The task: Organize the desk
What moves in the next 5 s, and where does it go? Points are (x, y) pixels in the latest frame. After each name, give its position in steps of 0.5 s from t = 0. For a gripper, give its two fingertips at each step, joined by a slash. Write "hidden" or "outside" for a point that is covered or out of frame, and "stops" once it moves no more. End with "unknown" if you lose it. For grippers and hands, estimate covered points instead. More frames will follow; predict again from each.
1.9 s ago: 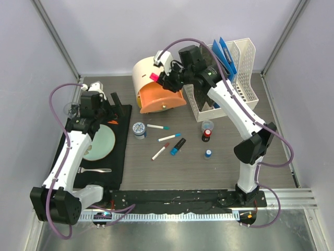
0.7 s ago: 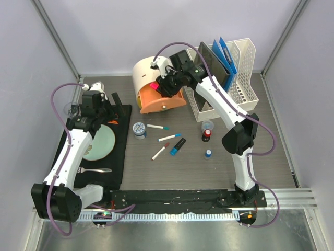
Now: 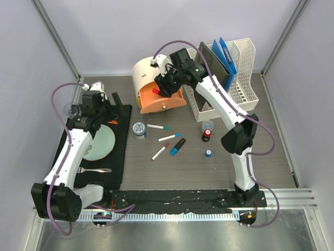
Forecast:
blue and black highlighter: (178, 146) (178, 146) (178, 146) (178, 146) (178, 146) (178, 146) (179, 147) (181, 148) (182, 139) (177, 119) (167, 96)
robot's right gripper: (161, 95)/(166, 88) (165, 77)/(176, 68) (182, 102)/(201, 102) (178, 135)/(196, 138) (175, 141)/(191, 145) (177, 143)/(189, 145) (180, 144)/(185, 145) (180, 145)/(185, 145) (178, 139)/(183, 139) (175, 110)/(181, 110) (166, 83)/(171, 85)

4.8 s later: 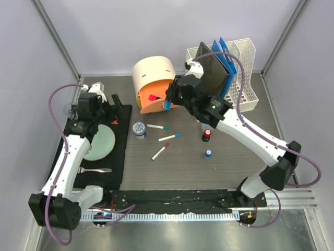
blue and black highlighter: (169, 99) (165, 92) (161, 85) (160, 90) (158, 92) stops
robot's right gripper: (168, 91)/(174, 92) (163, 81)/(168, 83) (162, 79)/(167, 82) (158, 85)/(163, 87) (155, 84)/(166, 89) (154, 75)/(169, 75) (162, 119)/(173, 117) (161, 116)/(171, 115) (161, 107)/(170, 107) (162, 107)/(168, 107) (163, 107)/(167, 106)

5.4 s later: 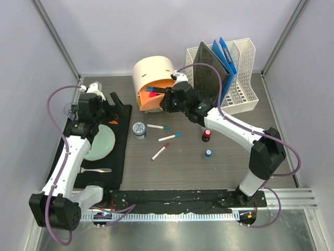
orange drawer: (160, 96) (159, 93) (158, 91) (157, 89) stops
robot's left gripper: (110, 114)/(126, 108) (110, 114)/(127, 108) (110, 114)/(127, 109) (111, 114)/(127, 109) (112, 115)/(128, 109) (112, 115)/(128, 109) (123, 106)/(137, 102) (129, 102)/(142, 99) (130, 96)/(143, 94) (130, 92)/(143, 91) (131, 93)/(143, 91)
robot's right gripper: (162, 104)/(166, 104) (160, 100)/(164, 100) (159, 96)/(163, 96) (158, 93)/(162, 93) (157, 91)/(161, 91) (156, 91)/(161, 91) (155, 94)/(161, 93) (156, 100)/(163, 99) (156, 99)/(163, 98) (157, 97)/(164, 96) (157, 100)/(164, 100)

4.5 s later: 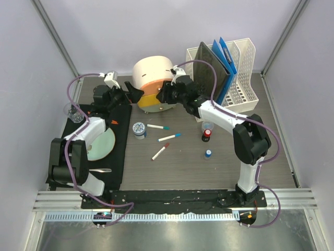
orange drawer: (157, 87) (157, 87) (157, 87) (157, 87) (157, 87) (159, 87) (163, 89) (166, 90) (168, 91) stops
yellow drawer: (157, 98) (157, 98) (157, 98) (157, 98) (157, 98) (159, 101) (162, 104) (166, 106) (168, 109) (170, 111) (171, 112)
cream rounded drawer cabinet: (155, 84) (155, 84) (155, 84) (155, 84) (155, 84) (156, 84) (159, 86) (161, 87) (163, 87) stops
robot's left gripper: (130, 92)/(143, 91) (131, 93)/(143, 91) (131, 93)/(144, 92) (131, 93)/(144, 92) (132, 93)/(144, 91) (134, 94)/(147, 93) (140, 99)/(152, 99) (143, 101)/(155, 102) (143, 103)/(156, 102) (141, 103)/(154, 102) (138, 103)/(152, 101)
robot's right gripper: (157, 97)/(164, 96) (157, 100)/(164, 100) (157, 100)/(163, 99) (158, 100)/(163, 100) (159, 100)/(162, 100) (162, 102)/(166, 102) (166, 106)/(169, 106) (170, 109)/(173, 109) (173, 114)/(176, 114) (176, 119)/(179, 119) (178, 123)/(181, 123)

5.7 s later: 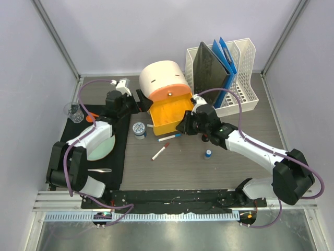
robot's left gripper: (138, 103)/(152, 101) (139, 103)/(152, 101) (141, 104)/(155, 102) (138, 99)/(152, 99) (131, 99)/(146, 99) (126, 109)/(142, 107) (124, 118)/(141, 120) (126, 122)/(143, 125) (124, 126)/(140, 128) (136, 131)/(150, 133) (133, 126)/(148, 125)
robot's right gripper: (178, 127)/(181, 127) (176, 126)/(179, 126) (172, 126)/(176, 126) (170, 123)/(176, 122) (168, 121)/(175, 120) (179, 109)/(192, 109) (185, 120)/(199, 121) (184, 119)/(198, 120) (186, 123)/(199, 123) (190, 121)/(205, 122) (192, 121)/(207, 122)

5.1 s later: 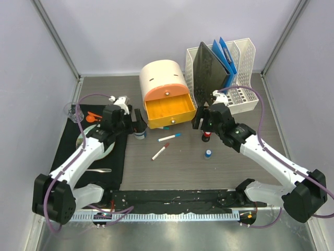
robot's left gripper: (131, 126)/(147, 125) (124, 126)/(140, 123) (123, 131)/(140, 127) (127, 127)/(143, 123) (130, 128)/(146, 124) (132, 127)/(146, 124) (127, 131)/(140, 128) (128, 129)/(144, 125) (132, 130)/(147, 126) (131, 132)/(145, 128) (130, 132)/(143, 129)
robot's right gripper: (193, 121)/(207, 122) (194, 121)/(208, 123) (196, 121)/(211, 123) (198, 123)/(213, 125) stops

